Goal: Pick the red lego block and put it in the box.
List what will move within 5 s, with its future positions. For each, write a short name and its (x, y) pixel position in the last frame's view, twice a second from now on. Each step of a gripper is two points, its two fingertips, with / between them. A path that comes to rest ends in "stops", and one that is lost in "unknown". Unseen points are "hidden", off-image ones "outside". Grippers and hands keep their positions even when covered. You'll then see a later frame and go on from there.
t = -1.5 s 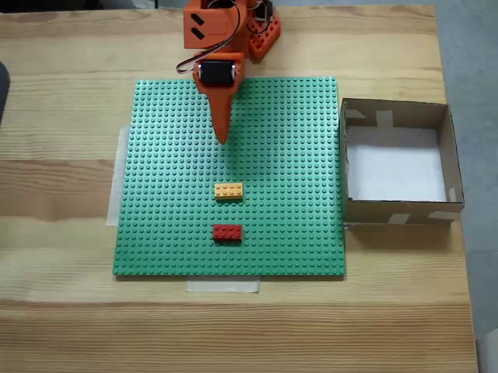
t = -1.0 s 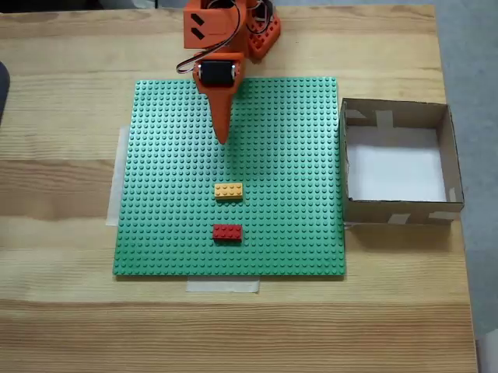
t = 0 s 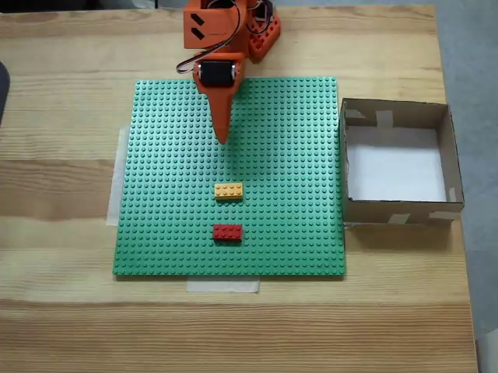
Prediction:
gripper: (222, 149)/(222, 149) (222, 149)/(222, 149) (222, 149)/(222, 149) (222, 149)/(222, 149) (222, 149)/(222, 149) (222, 149)/(222, 149) (222, 149)/(222, 149) (225, 149)/(225, 149) (225, 149)/(225, 149) (226, 132)/(226, 132) (224, 120)/(224, 120)

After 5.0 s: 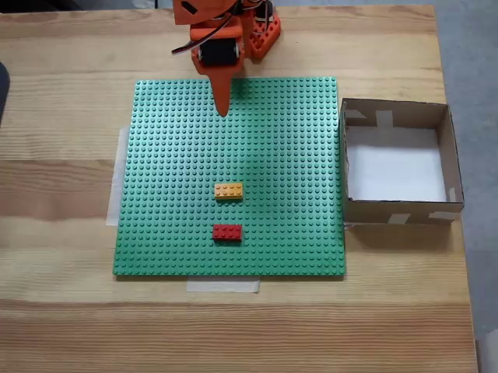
red lego block: (227, 232) (227, 232) (227, 232) (227, 232) (227, 232) (227, 232) (227, 232) (227, 232) (227, 232) (227, 231) (227, 220)
gripper: (224, 120)/(224, 120) (225, 146)/(225, 146) (221, 165)/(220, 179) (217, 179)/(214, 209) (212, 196)/(208, 229) (219, 205)/(216, 240) (221, 209)/(218, 243) (221, 219)/(219, 252) (228, 226)/(225, 260) (230, 227)/(228, 245) (231, 223)/(230, 233)

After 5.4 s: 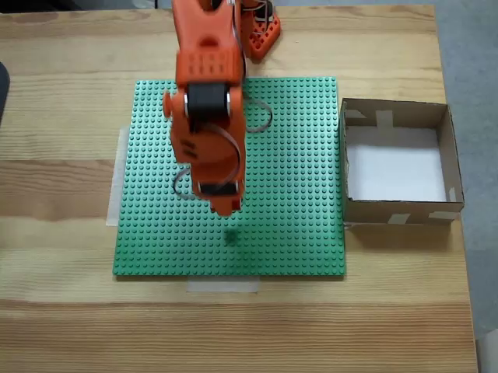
red lego block: (226, 204) (243, 124) (290, 38) (343, 76) (395, 114) (407, 142) (392, 161) (397, 169) (402, 174) stops
gripper: (229, 207)/(228, 217) (246, 134)/(246, 141) (293, 49)/(297, 51) (365, 56)/(372, 57) (416, 115)/(426, 120) (413, 149)/(422, 155) (395, 166)/(404, 172) (398, 174)/(408, 180) (399, 177)/(427, 194) (415, 167)/(454, 183) (401, 141)/(436, 149)

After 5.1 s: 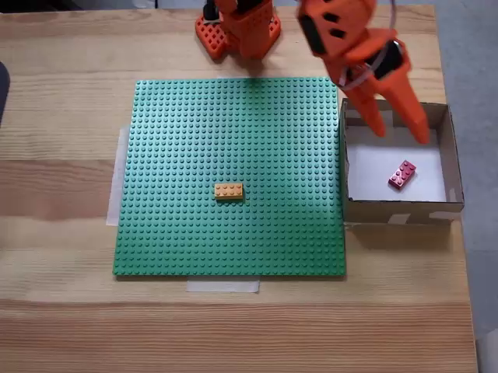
gripper: (390, 138)/(424, 145) (313, 147)/(323, 155) (254, 145)/(254, 145) (201, 127)/(201, 127) (199, 127)/(199, 127) (210, 134)/(210, 134) (217, 137)/(217, 137) (219, 138)/(219, 138) (223, 139)/(223, 139) (226, 140)/(226, 140) (229, 143)/(229, 143)

